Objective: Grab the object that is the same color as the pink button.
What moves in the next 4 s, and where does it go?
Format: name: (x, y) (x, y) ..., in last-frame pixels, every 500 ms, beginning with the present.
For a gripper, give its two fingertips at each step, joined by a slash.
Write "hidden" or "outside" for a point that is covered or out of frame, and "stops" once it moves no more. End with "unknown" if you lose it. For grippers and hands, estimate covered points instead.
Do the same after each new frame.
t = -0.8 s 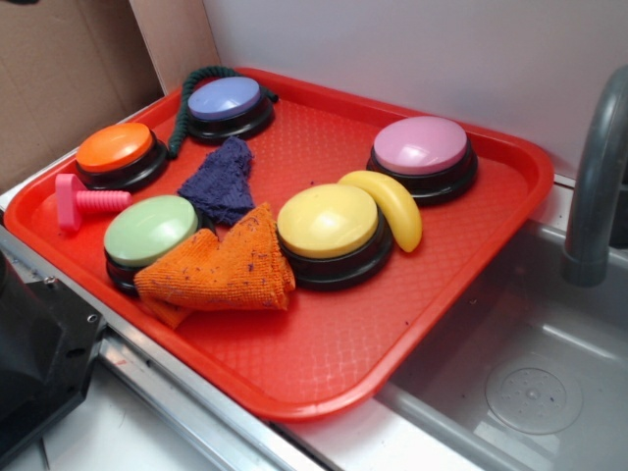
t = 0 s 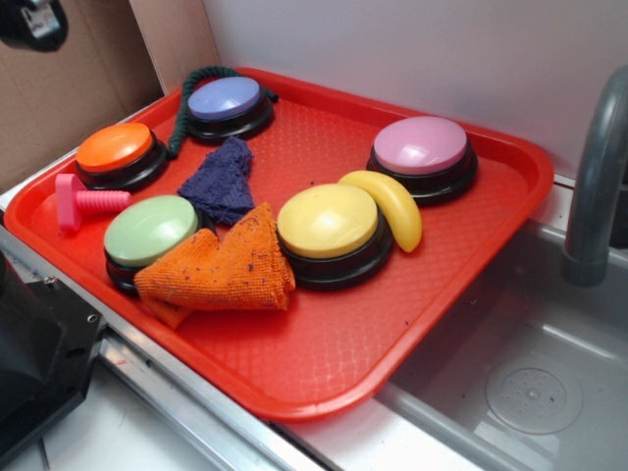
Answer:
pink plastic bolt: (86, 202) (86, 202) (86, 202) (86, 202) (86, 202) (89, 202) (91, 199) (104, 149) (111, 119)
robot's right gripper: outside/(46, 45) outside/(57, 103) outside/(62, 154) (16, 178)/(83, 178) (39, 201)/(101, 201) (57, 213)/(107, 214) (73, 217)/(99, 217) (77, 183)/(103, 183) (130, 100)/(156, 101)

